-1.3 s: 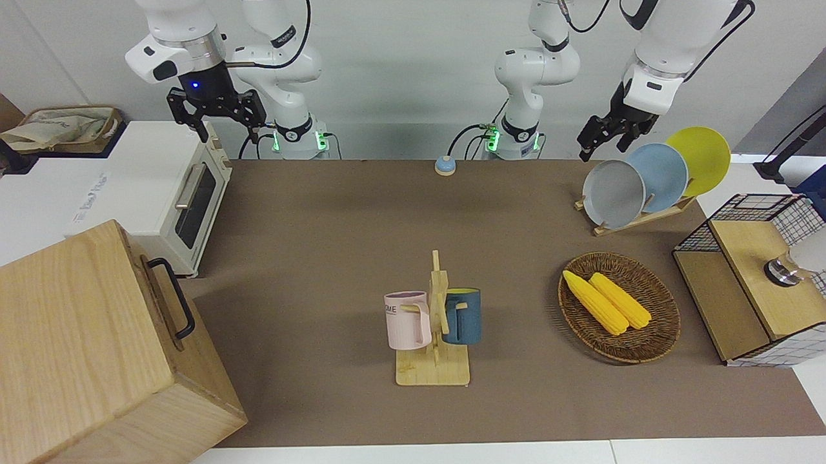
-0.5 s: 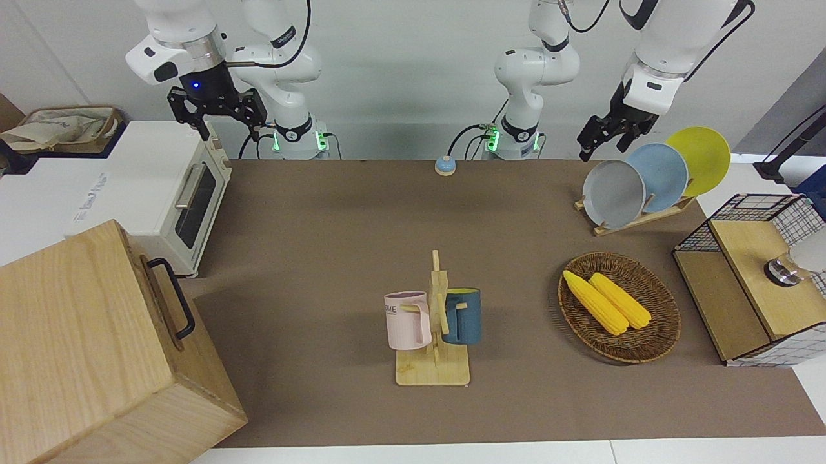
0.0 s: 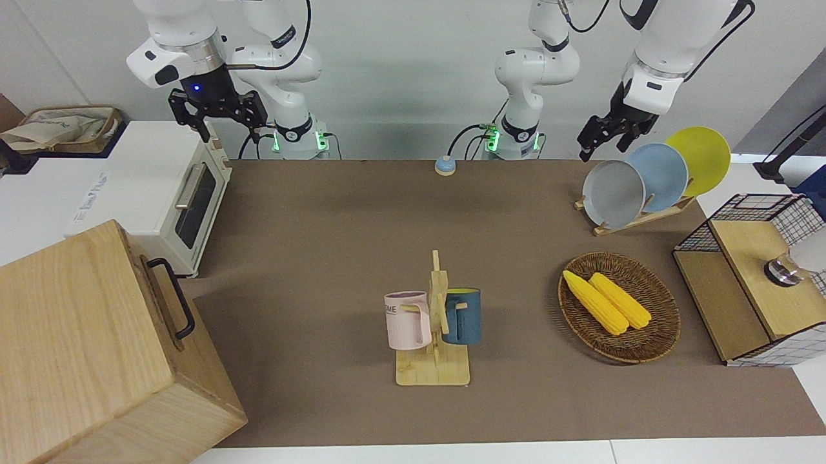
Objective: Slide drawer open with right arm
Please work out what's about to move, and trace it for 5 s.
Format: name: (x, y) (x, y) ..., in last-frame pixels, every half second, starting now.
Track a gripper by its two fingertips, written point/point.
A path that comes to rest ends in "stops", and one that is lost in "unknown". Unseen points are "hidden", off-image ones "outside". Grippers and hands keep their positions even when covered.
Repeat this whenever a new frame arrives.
robot's right gripper: (211, 140)/(256, 141) (207, 141)/(254, 143) (211, 139)/(260, 150) (184, 167)/(232, 183) (179, 192)/(222, 210) (185, 223)/(216, 242) (178, 244)/(203, 264) (166, 264)/(191, 285) (169, 275)/(191, 297) (165, 280)/(185, 301) (165, 297)/(170, 301)

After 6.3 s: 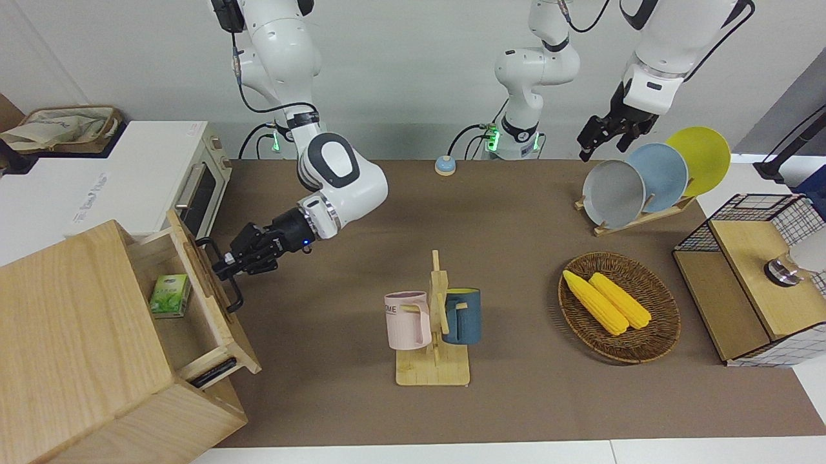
wooden drawer with black handle: (141, 322) (172, 306) (201, 291) (216, 283) (220, 280) stops
small green box: (169, 295) (203, 279) (234, 263) (251, 254) (255, 252) stops
robot's right gripper: (214, 272)/(218, 277) (254, 253)/(256, 257) (280, 239)/(282, 244) (297, 230)/(299, 235) (301, 228)/(303, 232) (304, 226)/(306, 231) (307, 218)/(312, 235) (311, 212)/(318, 236) (326, 202)/(340, 227) (339, 187)/(367, 207) (290, 164)/(335, 175)

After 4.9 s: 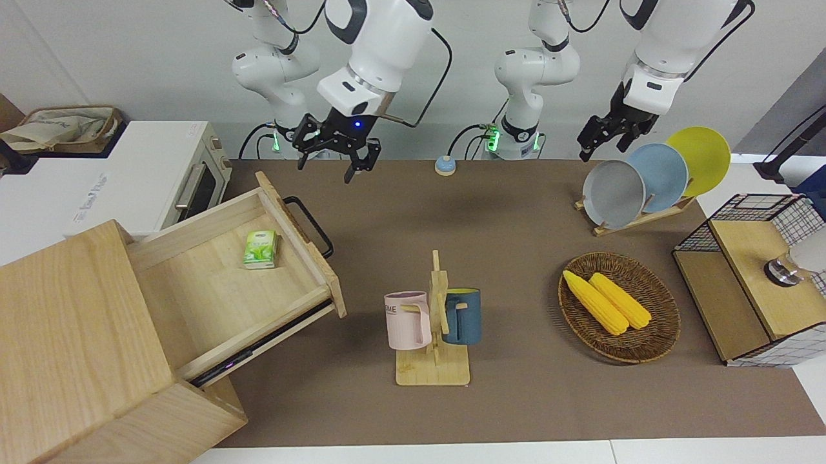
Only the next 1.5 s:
robot's right gripper: (305, 169)/(347, 182) (253, 159)/(301, 164) (219, 157)/(268, 157) (207, 159)/(256, 158)

